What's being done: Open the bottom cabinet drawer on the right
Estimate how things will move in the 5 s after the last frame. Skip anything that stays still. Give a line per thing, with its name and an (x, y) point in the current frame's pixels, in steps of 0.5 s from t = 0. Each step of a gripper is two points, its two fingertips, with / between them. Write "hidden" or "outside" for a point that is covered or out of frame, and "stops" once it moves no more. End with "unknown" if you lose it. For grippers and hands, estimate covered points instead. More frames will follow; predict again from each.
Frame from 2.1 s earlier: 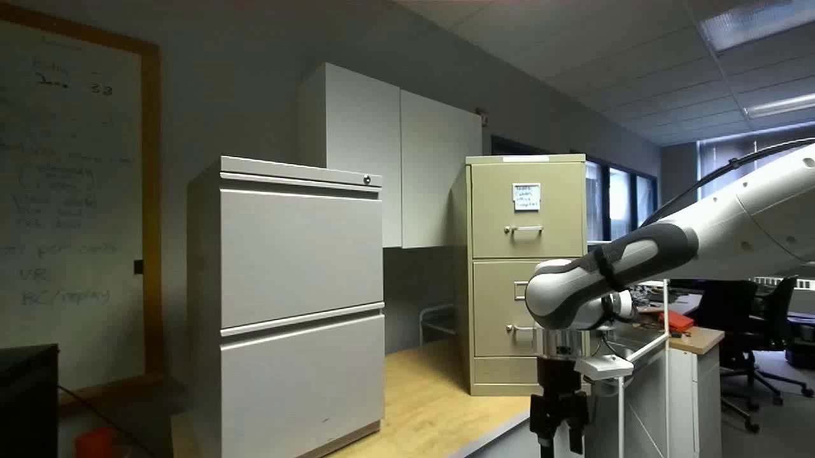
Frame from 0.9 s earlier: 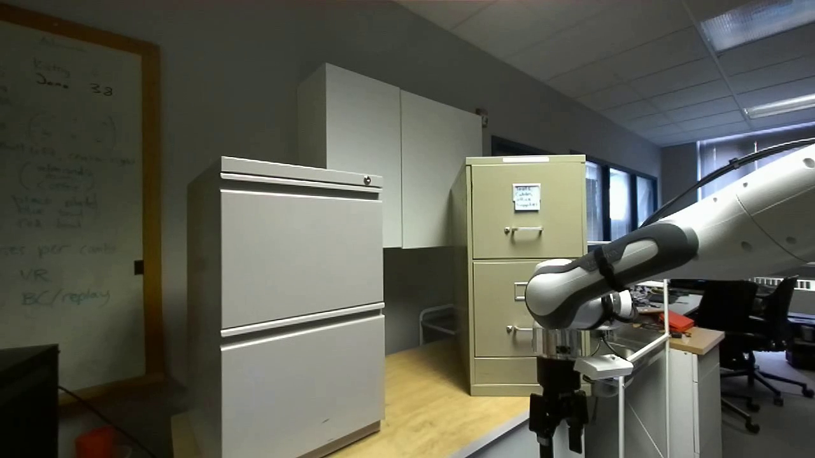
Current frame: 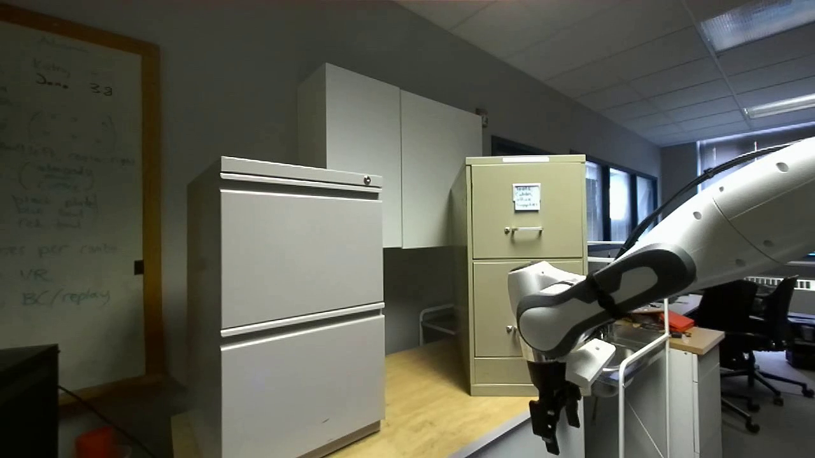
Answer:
gripper: (574, 426)/(554, 451) (566, 379)/(553, 409) (555, 341)/(543, 369) (536, 323)/(529, 350) (525, 320)/(522, 345) (529, 323)/(529, 348) (530, 321)/(532, 346) (532, 319)/(534, 343) (530, 324)/(531, 348) (529, 330)/(529, 353) (532, 333)/(530, 352)

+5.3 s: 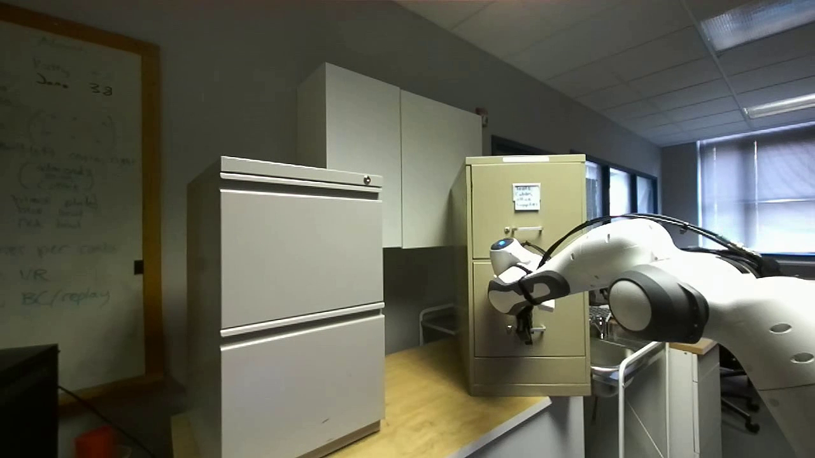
beige filing cabinet drawer: (528, 309) (528, 309) (528, 309) (528, 309) (529, 309) (530, 311) (532, 313) (535, 315) (539, 318) (545, 323) (550, 328)
gripper: (532, 333)/(531, 343) (531, 333)/(531, 338) (531, 334)/(531, 338) (530, 334)/(530, 338) (530, 334)/(530, 338) (530, 335)/(530, 339) (533, 338)/(534, 341) (538, 342)/(539, 345) (542, 346)/(543, 350) (548, 351)/(550, 355) (558, 360)/(560, 365)

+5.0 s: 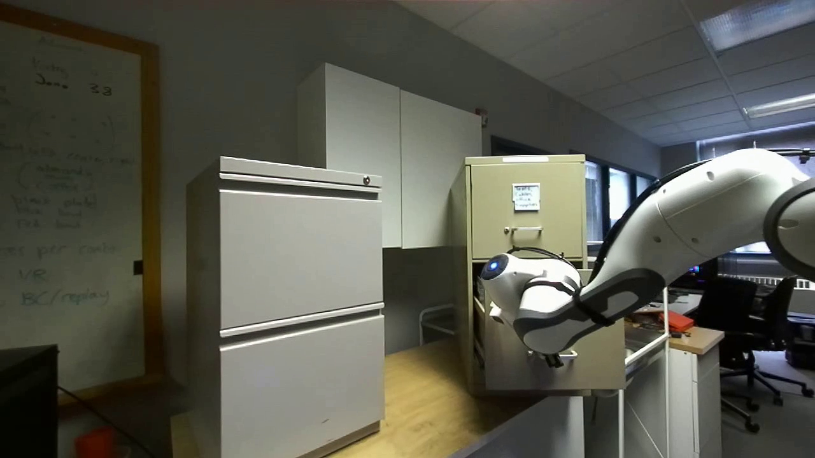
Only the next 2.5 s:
beige filing cabinet drawer: (550, 328) (562, 338) (576, 349) stops
gripper: (558, 360)/(560, 365) (573, 375)/(578, 384) (590, 389)/(611, 423) stops

